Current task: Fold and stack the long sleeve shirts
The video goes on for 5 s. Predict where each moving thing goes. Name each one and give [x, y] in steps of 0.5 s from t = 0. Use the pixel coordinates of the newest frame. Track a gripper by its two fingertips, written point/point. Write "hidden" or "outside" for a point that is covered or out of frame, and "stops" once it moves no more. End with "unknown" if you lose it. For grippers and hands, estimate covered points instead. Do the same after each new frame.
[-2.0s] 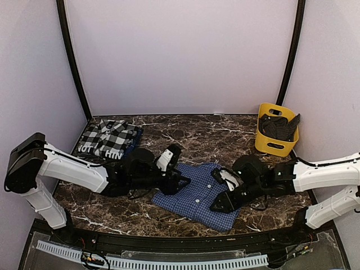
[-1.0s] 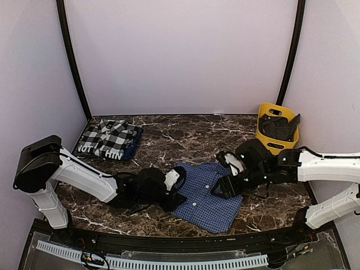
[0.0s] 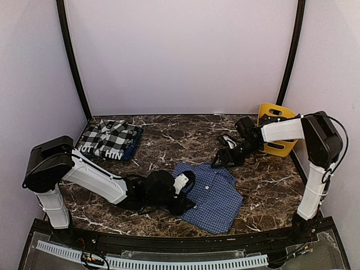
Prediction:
blue checked shirt: [202, 196] [202, 196] [202, 196] [202, 198] [231, 158] [240, 148] [221, 176] [205, 183] [200, 183] [199, 183] [192, 183]
robot's left gripper: [186, 196]/[194, 205] [187, 196]/[195, 205] [187, 196]/[195, 205] [184, 195]/[193, 203] [163, 162]/[180, 172] [146, 152]/[164, 157] [131, 147]/[150, 149] [121, 144]/[139, 146] [133, 152]/[150, 153] [156, 174]/[170, 173] [154, 166]/[169, 166]
robot's right gripper: [212, 166]/[224, 167] [210, 169]/[219, 172] [209, 175]/[215, 178] [206, 187]/[208, 188] [229, 140]/[230, 140] [238, 127]/[239, 126] [204, 166]/[208, 163] [174, 198]/[191, 182] [188, 169]/[208, 160] [218, 185]/[234, 181] [201, 212]/[214, 208]

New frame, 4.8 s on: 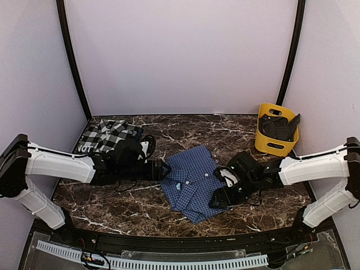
blue checked shirt: [196, 183] [183, 184] [174, 184] [176, 183] [177, 182] [178, 180] stops
robot's left gripper: [155, 169]/[170, 169] [139, 159]/[156, 159] [142, 176]/[157, 175] [155, 189]/[169, 189] [155, 182]/[167, 183] [157, 164]/[171, 167] [147, 159]/[163, 161] [147, 189]/[161, 190] [136, 158]/[153, 159] [103, 128]/[119, 125] [81, 129]/[95, 122]
robot's right gripper: [209, 206]/[223, 203] [170, 225]/[182, 216] [201, 159]/[217, 155] [197, 161]/[208, 158] [207, 178]/[212, 176] [213, 195]/[219, 194] [202, 170]/[210, 167] [181, 180]/[189, 177] [183, 187]/[192, 184] [182, 181]/[191, 177] [178, 177]/[188, 171]

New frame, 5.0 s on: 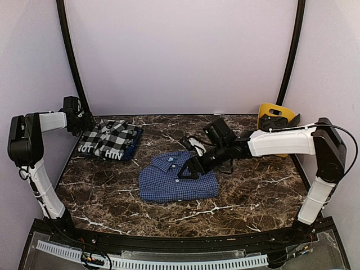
blue checked shirt: [178, 178] [179, 179] [182, 180] [185, 181] [186, 182] [186, 182] [186, 182] [184, 170] [182, 155] [179, 140] [166, 138]
black and white plaid shirt with lettering: [107, 140] [111, 140] [121, 144] [132, 147] stops
folded navy blue shirt: [112, 144] [115, 145] [126, 148] [137, 151] stops
robot's left gripper: [81, 129]/[95, 122] [85, 140]/[98, 132] [101, 142]/[111, 136] [112, 147]/[122, 142] [102, 140]/[117, 132] [126, 165]/[139, 160] [142, 184]/[152, 178] [158, 186]/[162, 183] [168, 179]/[169, 179] [166, 140]/[167, 139] [122, 128]/[123, 127]
robot's right gripper: [179, 177]/[188, 171] [178, 176]/[188, 171] [181, 181]/[191, 176] [195, 168]/[210, 164] [211, 176]/[227, 175] [206, 181]/[217, 184] [207, 183]/[214, 186] [211, 184]/[213, 185] [215, 174]/[215, 174] [208, 134]/[208, 134] [176, 127]/[177, 127]

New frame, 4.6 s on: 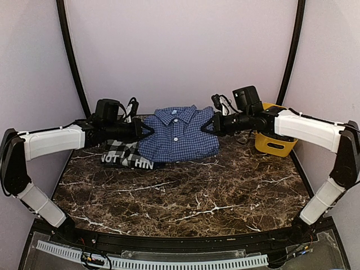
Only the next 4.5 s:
blue checked shirt: [178, 136] [162, 139] [145, 142] [133, 145] stops
robot's left gripper: [153, 132]/[153, 132] [115, 128]/[116, 128] [108, 141]/[109, 140] [90, 144]/[100, 139] [99, 132]/[109, 125] [108, 165]/[118, 158] [92, 130]/[106, 122] [86, 112]/[105, 108] [79, 114]/[100, 111] [80, 114]/[100, 111]
robot's right gripper: [202, 129]/[202, 129] [167, 128]/[167, 128] [154, 140]/[154, 140] [169, 137]/[174, 141] [182, 131]/[188, 133] [196, 144]/[204, 145] [236, 135]/[255, 134] [253, 118]/[274, 118] [259, 112]/[280, 112] [258, 114]/[279, 114]

